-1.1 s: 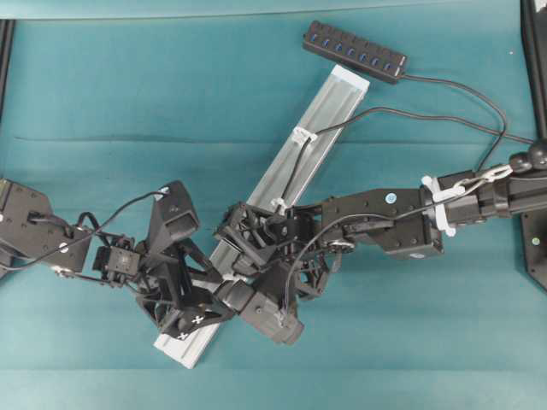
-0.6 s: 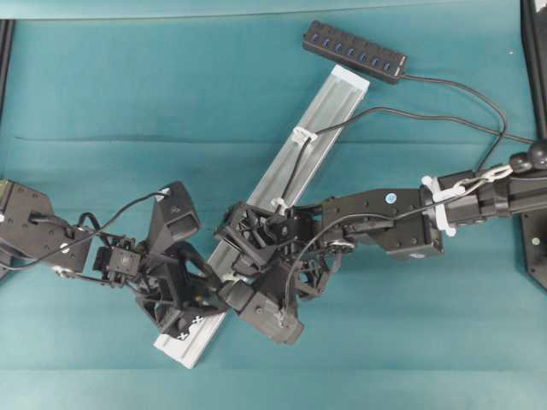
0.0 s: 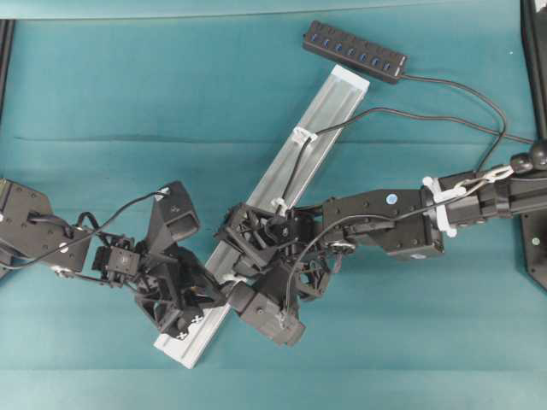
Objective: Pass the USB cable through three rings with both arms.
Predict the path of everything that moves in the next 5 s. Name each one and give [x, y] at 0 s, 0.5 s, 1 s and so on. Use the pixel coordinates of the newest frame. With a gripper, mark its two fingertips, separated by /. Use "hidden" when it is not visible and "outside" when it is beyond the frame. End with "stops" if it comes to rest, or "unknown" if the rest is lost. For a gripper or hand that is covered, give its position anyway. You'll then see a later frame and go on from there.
black USB cable: [419, 117] [419, 117] [409, 121] [400, 124] [385, 127] [375, 128] [371, 127] stops
robot's left gripper: [227, 293]/[229, 298] [227, 292]/[229, 298] [220, 293]/[222, 298] [209, 310]/[211, 314] [192, 315]/[194, 319] [185, 323]/[187, 328] [180, 324]/[181, 329] [179, 315]/[185, 334] [178, 299]/[187, 343] [181, 247]/[179, 297] [142, 200]/[131, 256]
robot's right gripper: [240, 273]/[235, 269] [243, 269]/[237, 265] [264, 274]/[225, 243] [252, 256]/[221, 216] [269, 243]/[247, 197] [285, 242]/[264, 194] [306, 247]/[289, 197] [297, 252]/[283, 200] [299, 252]/[291, 200] [291, 216]/[293, 158] [333, 189]/[340, 134]

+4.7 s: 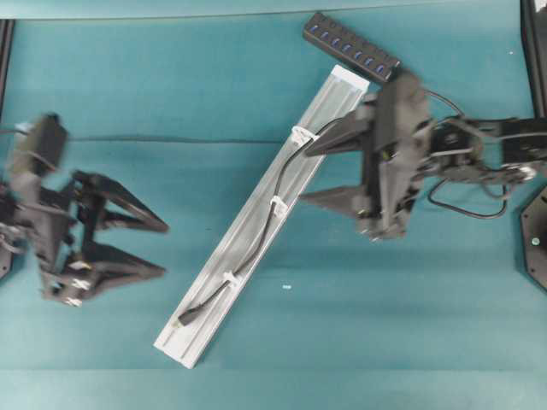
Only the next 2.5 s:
robot's left gripper: [168, 226]/[162, 277] [133, 187]/[120, 244] [104, 159]/[89, 220] [87, 146]/[73, 213] [81, 147]/[68, 215] [73, 144]/[59, 213]
robot's right gripper: [304, 201]/[309, 145] [347, 187]/[354, 131] [398, 177]/[403, 119] [440, 174]/[442, 115] [473, 174]/[471, 115] [489, 176]/[486, 116]

